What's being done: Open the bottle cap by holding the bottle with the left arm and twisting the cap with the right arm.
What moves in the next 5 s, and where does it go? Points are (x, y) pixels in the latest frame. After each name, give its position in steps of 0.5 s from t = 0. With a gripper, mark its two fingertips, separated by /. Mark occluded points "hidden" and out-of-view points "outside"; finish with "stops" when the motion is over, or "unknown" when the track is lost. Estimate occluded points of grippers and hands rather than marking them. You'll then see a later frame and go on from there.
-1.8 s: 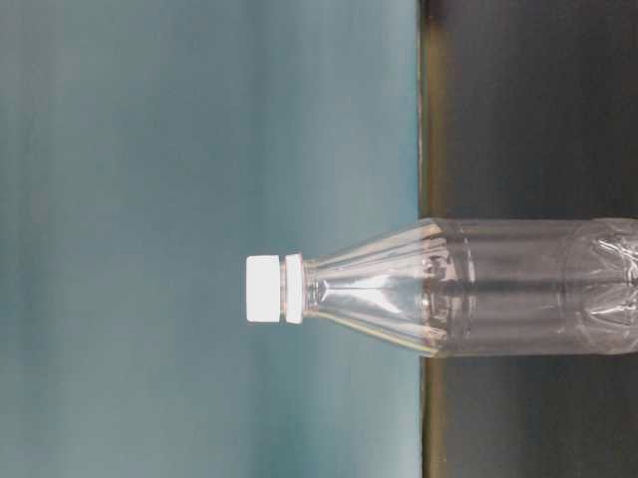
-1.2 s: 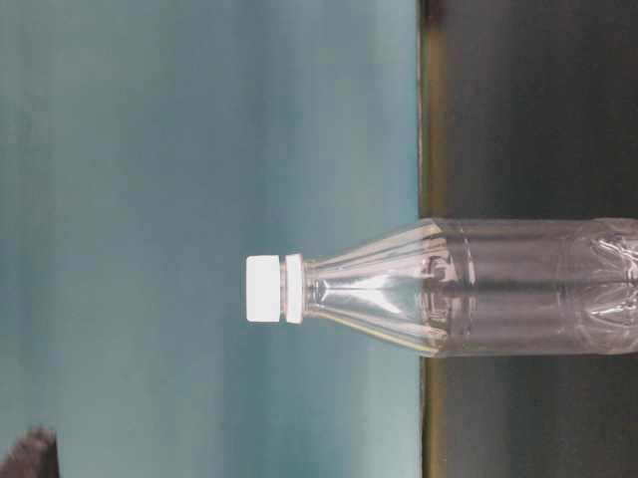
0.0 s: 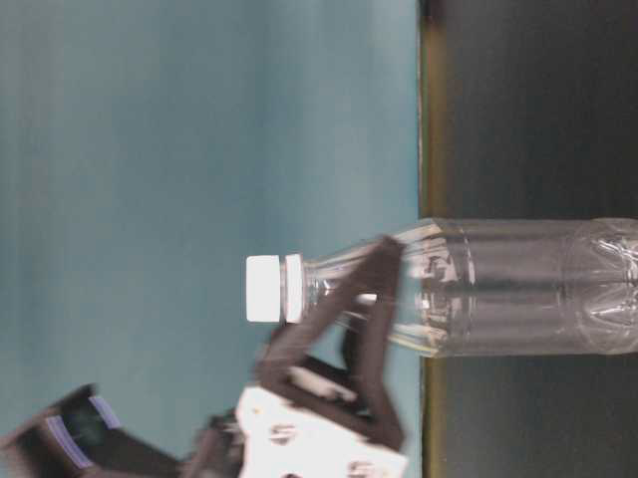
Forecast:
left gripper: outside outside outside outside outside outside outside (120, 268)/(177, 196) (182, 334)/(222, 238) (235, 334)/(261, 255) (271, 326)/(285, 273)
right gripper: (391, 239)/(371, 267) (482, 236)/(439, 264) (556, 248)/(495, 275) (593, 254)/(525, 279) (607, 257)/(547, 278) (614, 259)/(562, 275) (614, 259)/(566, 274) stops

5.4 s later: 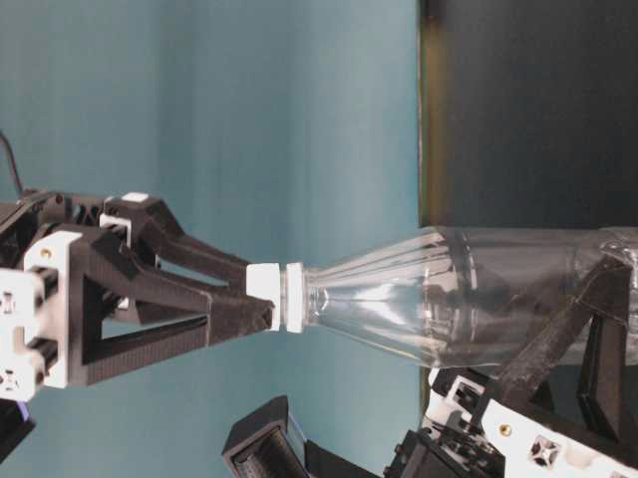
left gripper: (271, 315)/(279, 283) (271, 293)/(277, 307) (272, 291)/(277, 310) (273, 290)/(277, 313) (239, 288)/(251, 306) (91, 334)/(142, 264) (174, 346)/(205, 253) (260, 330)/(274, 247) (278, 317)/(286, 268) (278, 302)/(280, 298) (279, 287)/(277, 314)

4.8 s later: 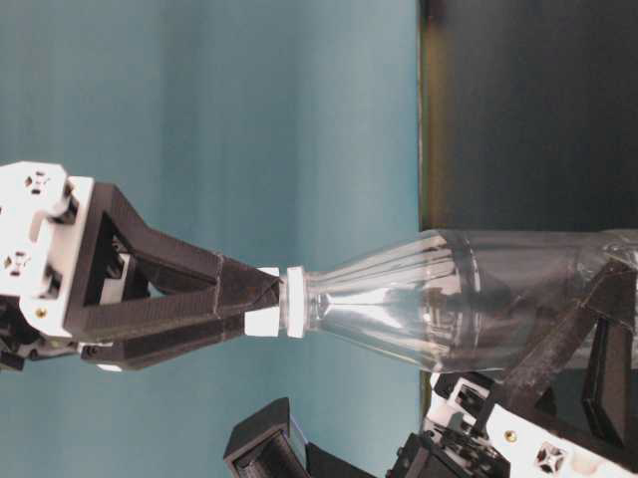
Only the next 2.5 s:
left gripper: (279, 290)/(278, 311) (279, 286)/(277, 316) (280, 283)/(277, 317) (248, 266)/(248, 312) (87, 257)/(120, 277) (0, 324)/(58, 276)

